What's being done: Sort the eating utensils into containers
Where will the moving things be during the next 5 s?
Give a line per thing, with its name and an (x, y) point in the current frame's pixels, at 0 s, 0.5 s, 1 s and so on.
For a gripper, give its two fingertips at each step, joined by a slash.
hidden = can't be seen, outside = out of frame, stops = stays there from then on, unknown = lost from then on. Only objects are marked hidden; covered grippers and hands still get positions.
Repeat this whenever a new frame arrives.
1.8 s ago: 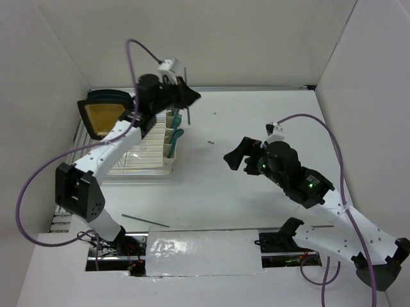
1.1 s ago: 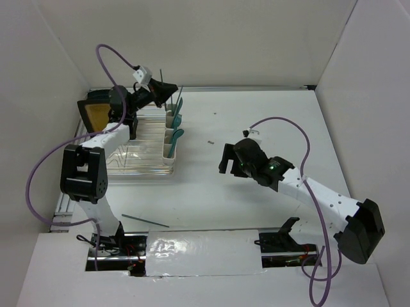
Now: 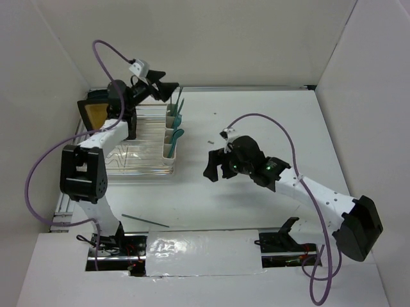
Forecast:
teal chopstick: (145, 221) (145, 221) (145, 221) (146, 218) (171, 217) (184, 210) (186, 198) stops
robot's left gripper: (164, 73)/(177, 83) (110, 64)/(131, 71) (107, 105)/(129, 109) (106, 109)/(129, 113) (113, 113)/(135, 120) (153, 141)/(159, 165) (180, 172)/(173, 195) (194, 180)/(187, 199) (189, 180)/(184, 198) (190, 181)/(185, 196) (189, 187)/(183, 199)
robot's right gripper: (204, 174)/(221, 167) (171, 212)/(181, 198) (158, 224)/(164, 211) (160, 220)/(161, 217) (177, 218)/(177, 218) (196, 213)/(196, 213) (203, 207)/(203, 207) (202, 203)/(202, 203) (206, 202)/(208, 200) (216, 190)/(223, 186) (223, 179)/(232, 177)

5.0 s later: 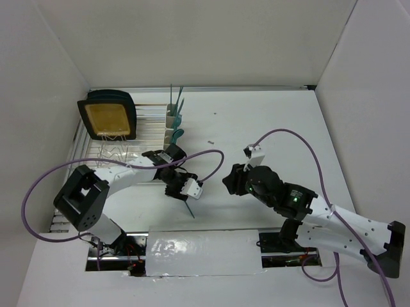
teal chopstick: (184, 200) (184, 200) (184, 200) (188, 201) (203, 200) (207, 170) (187, 104) (176, 80) (175, 82) (176, 87) (177, 96)
robot's left gripper: (188, 187)/(183, 199) (184, 183)/(178, 193) (183, 188)/(179, 195) (184, 199)/(183, 200) (195, 202)/(195, 203) (207, 171)/(207, 172) (186, 107)/(186, 108) (174, 81)/(174, 82) (172, 85)/(173, 86) (173, 94)/(174, 94) (168, 90)/(175, 99)
robot's right gripper: (223, 179)/(233, 177) (231, 178)/(239, 176) (234, 181)/(242, 179) (234, 183)/(240, 181) (234, 183)/(240, 181) (237, 179)/(245, 177) (244, 163)/(261, 165) (236, 163)/(255, 167) (231, 163)/(251, 166) stops

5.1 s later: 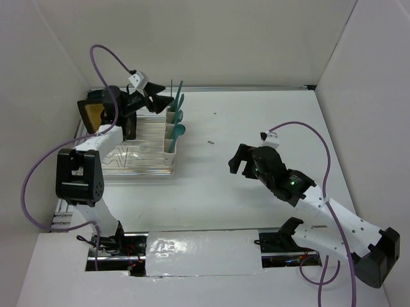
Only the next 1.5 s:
robot's left gripper: (165, 88)/(174, 98) (146, 84)/(162, 95) (134, 142)/(152, 150) (134, 153)/(151, 160)
robot's right gripper: (230, 161)/(251, 165) (230, 143)/(253, 146) (230, 132)/(253, 134) (237, 146)/(260, 147)

